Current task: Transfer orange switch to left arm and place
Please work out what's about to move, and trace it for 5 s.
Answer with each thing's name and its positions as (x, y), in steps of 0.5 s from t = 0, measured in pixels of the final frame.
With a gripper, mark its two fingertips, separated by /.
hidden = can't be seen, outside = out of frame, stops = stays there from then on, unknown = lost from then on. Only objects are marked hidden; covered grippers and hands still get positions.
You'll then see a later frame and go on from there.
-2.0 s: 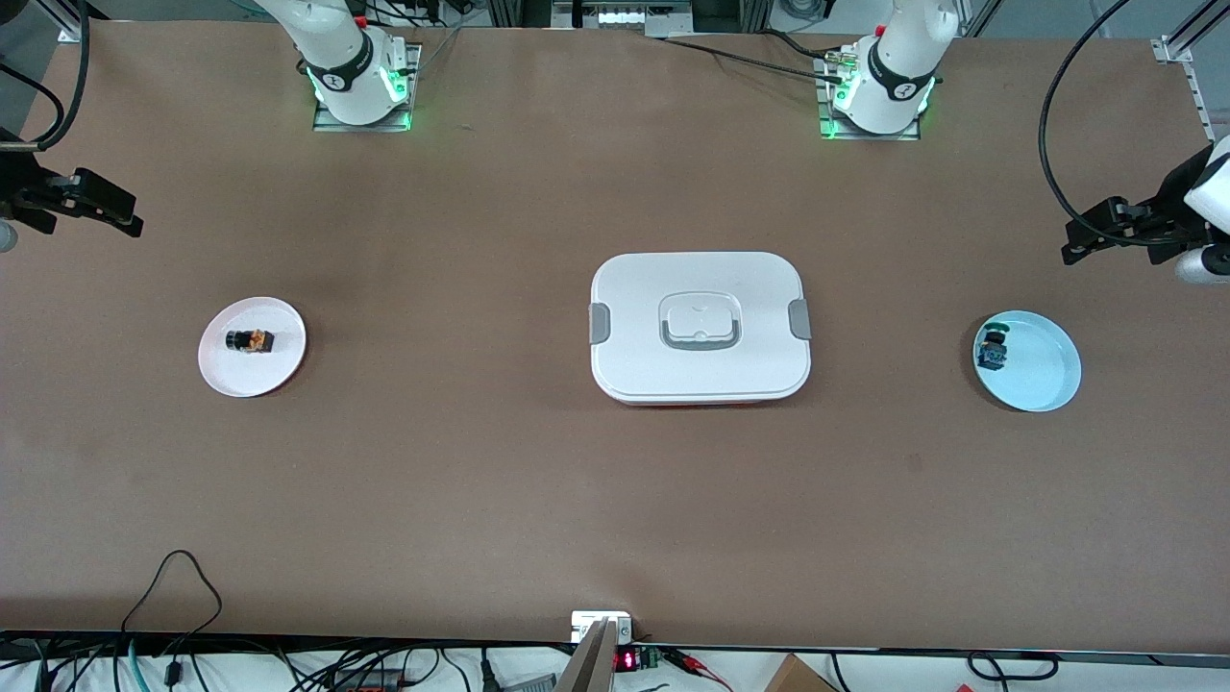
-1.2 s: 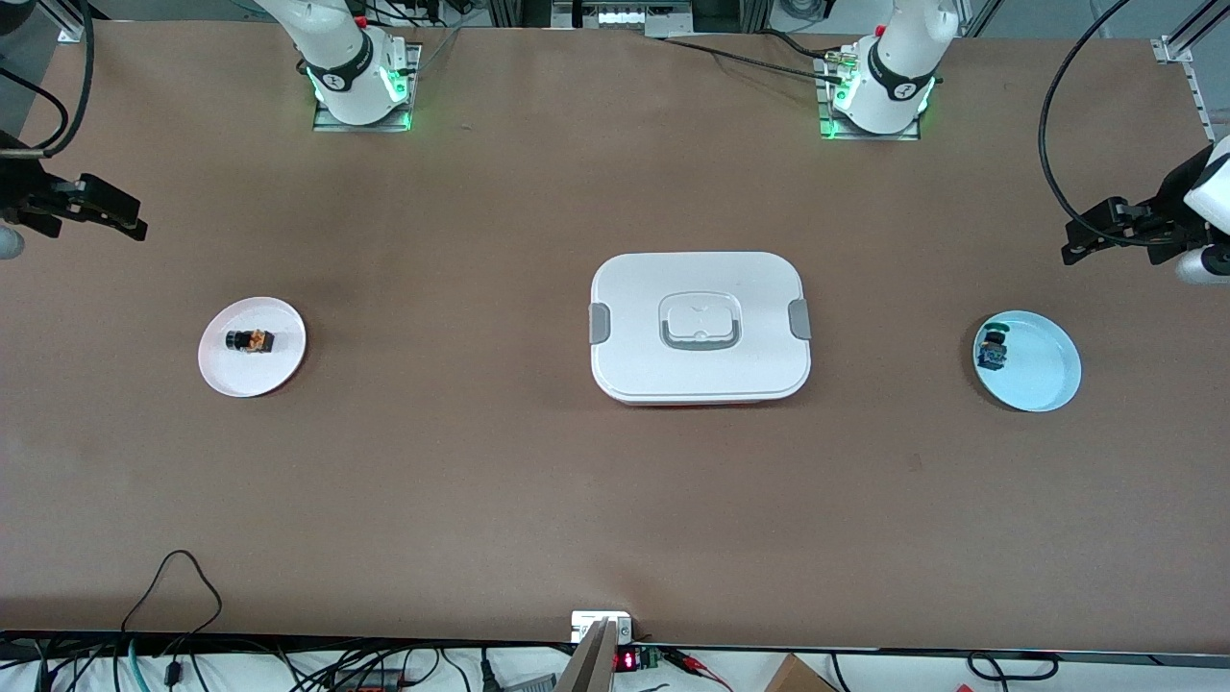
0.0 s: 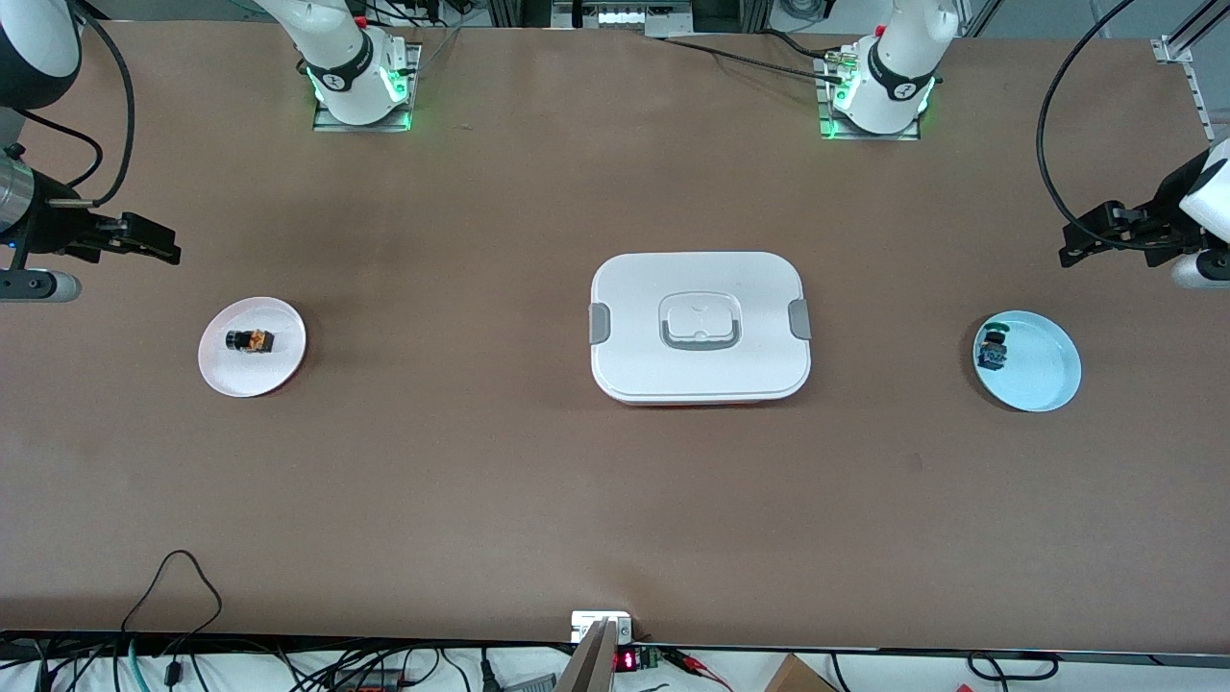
robot's right gripper: (101, 256)/(174, 257) (110, 289)/(179, 292) (131, 329)/(194, 333) (166, 337)/(222, 343) (188, 333)/(243, 334) (196, 338)/(248, 338) (212, 343)/(263, 342) (224, 342)/(274, 341) (230, 340)/(277, 339) (230, 341)/(267, 338) (211, 349)/(250, 342)

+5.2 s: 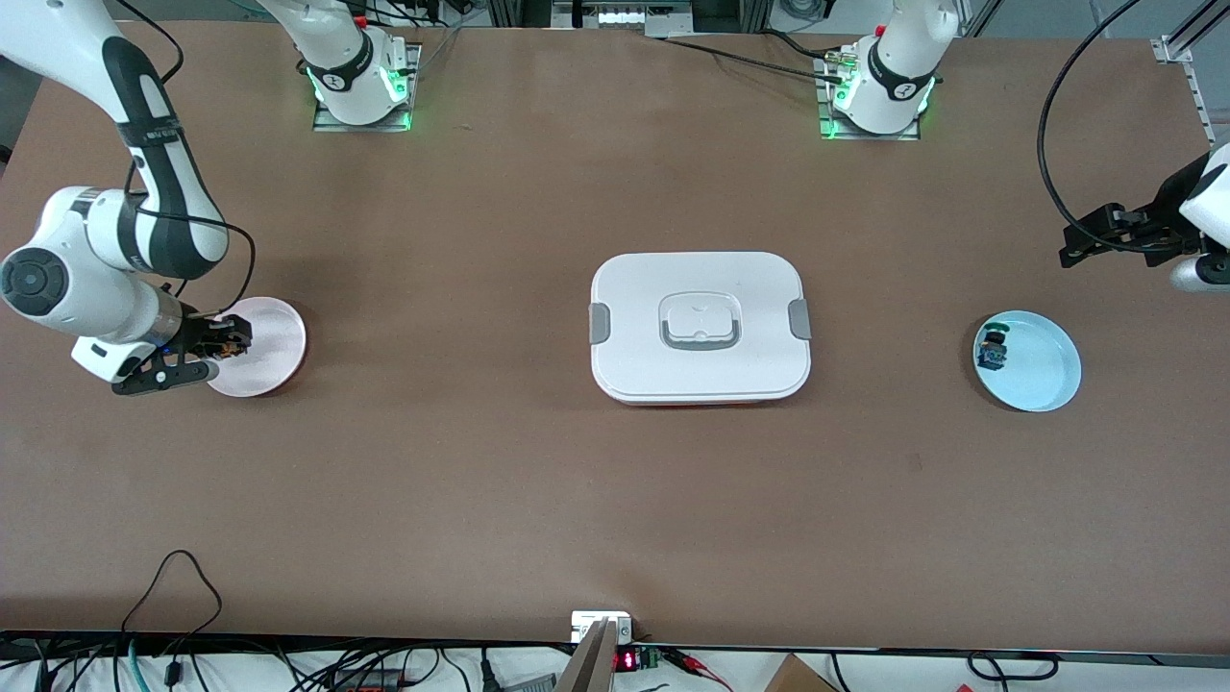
orange and black switch: (227, 338) (214, 336) (241, 320) (324, 287) (409, 254) (494, 228) (578, 215) (625, 211) (646, 204) (651, 202) (657, 200)
robot's left gripper: (1065, 260)/(1144, 260) (1065, 260)/(1144, 260) (1065, 260)/(1144, 260) (1035, 241)/(1101, 246) (1015, 221)/(1020, 233) (991, 229)/(956, 237) (921, 220)/(884, 248) (819, 232)/(795, 267) (701, 196)/(692, 232) (654, 171)/(656, 200) (645, 182)/(647, 194)
robot's right gripper: (203, 349)/(244, 341) (188, 356)/(232, 341) (217, 343)/(262, 316) (315, 318)/(346, 272) (397, 291)/(411, 229) (508, 258)/(509, 195) (603, 245)/(600, 182) (637, 243)/(637, 179) (656, 234)/(656, 170) (663, 230)/(662, 167) (667, 226)/(666, 163)

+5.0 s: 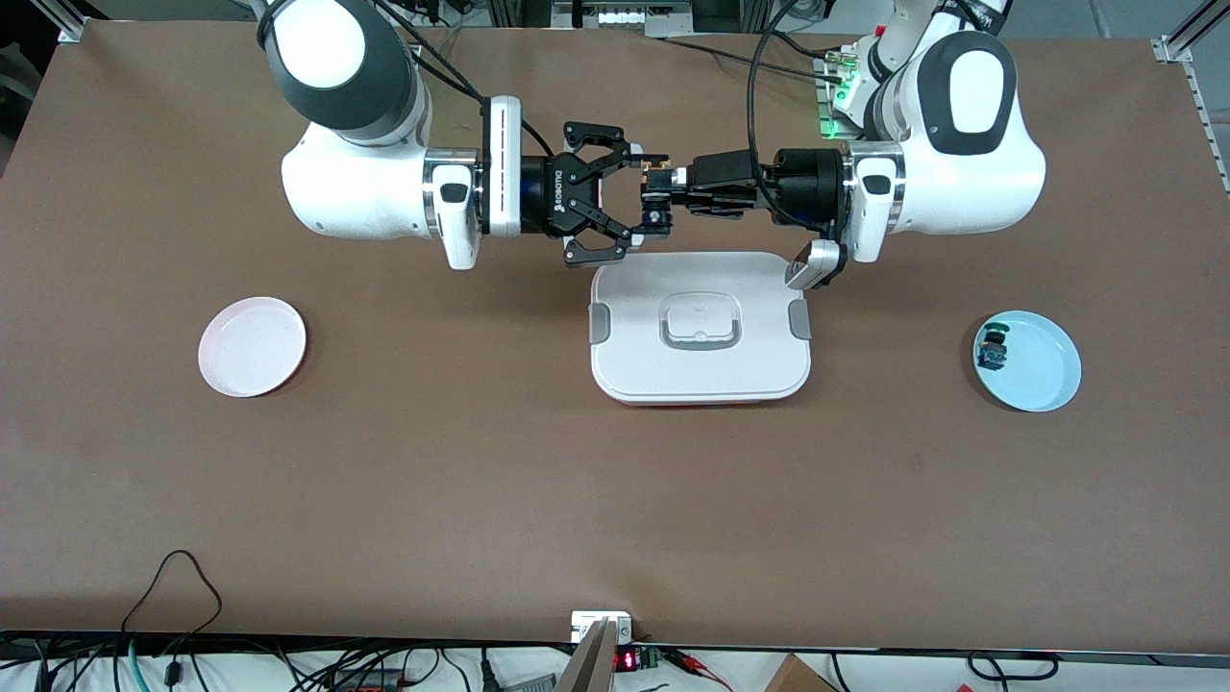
orange and black switch: (657, 200) (657, 200) (680, 213) (807, 241) (944, 273) (1058, 305) (1065, 335) (1049, 355) stops
robot's left gripper: (645, 182)/(647, 194) (646, 182)/(648, 194) (661, 195)/(664, 208) (788, 237)/(796, 249) (973, 248)/(992, 254) (1058, 298)/(1082, 300) (1057, 330)/(1081, 332) (1038, 350)/(1061, 353) (1037, 359)/(1077, 365) (1061, 372)/(1119, 379) (1092, 379)/(1156, 394)
robot's right gripper: (667, 226)/(666, 163) (666, 229)/(665, 160) (648, 248)/(649, 164) (547, 293)/(550, 206) (469, 303)/(468, 218) (436, 304)/(433, 224) (381, 313)/(391, 245) (317, 304)/(354, 265) (254, 280)/(311, 273) (130, 288)/(199, 290) (74, 276)/(148, 282)

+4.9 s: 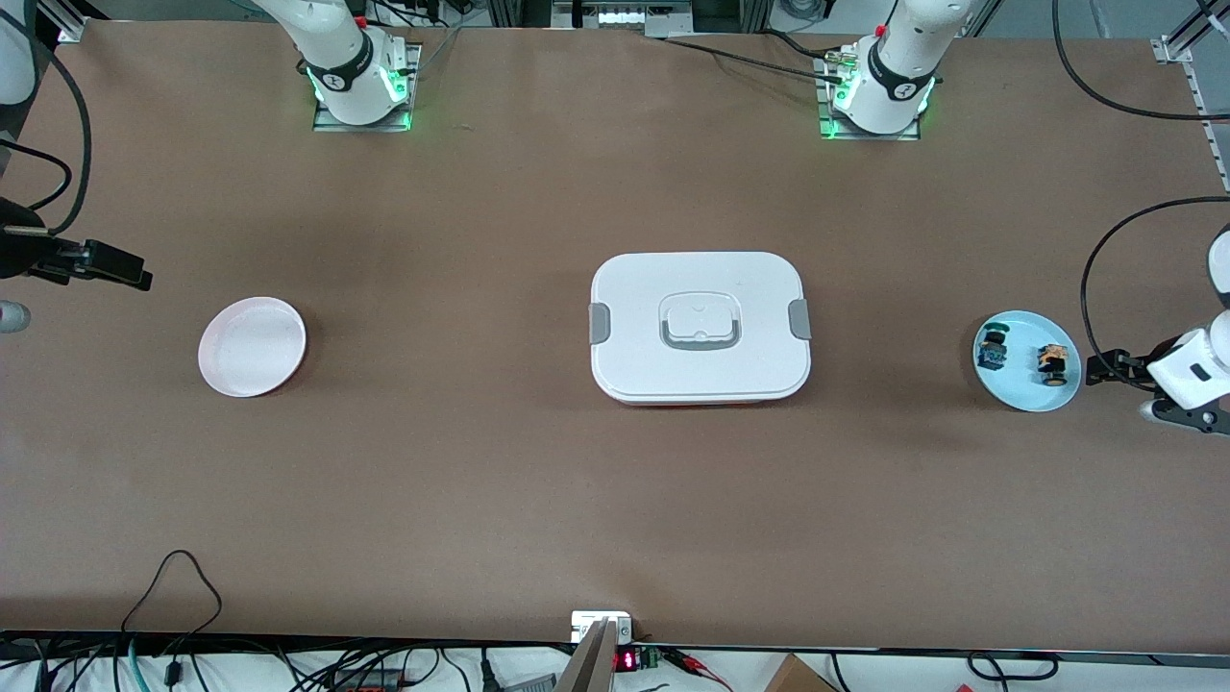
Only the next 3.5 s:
robot's left gripper: (1092, 380)/(1156, 394) (1081, 363)/(1150, 386) (1076, 315)/(1151, 335) (1090, 278)/(1167, 289) (1063, 262)/(1134, 268) (1039, 262)/(1111, 266) (1047, 269)/(1122, 274) (1063, 269)/(1143, 273)
robot's right gripper: (72, 277)/(146, 283) (90, 274)/(164, 278) (93, 252)/(167, 255) (90, 252)/(164, 255) (88, 252)/(162, 256) (88, 252)/(163, 256) (90, 252)/(165, 255) (105, 255)/(180, 256)

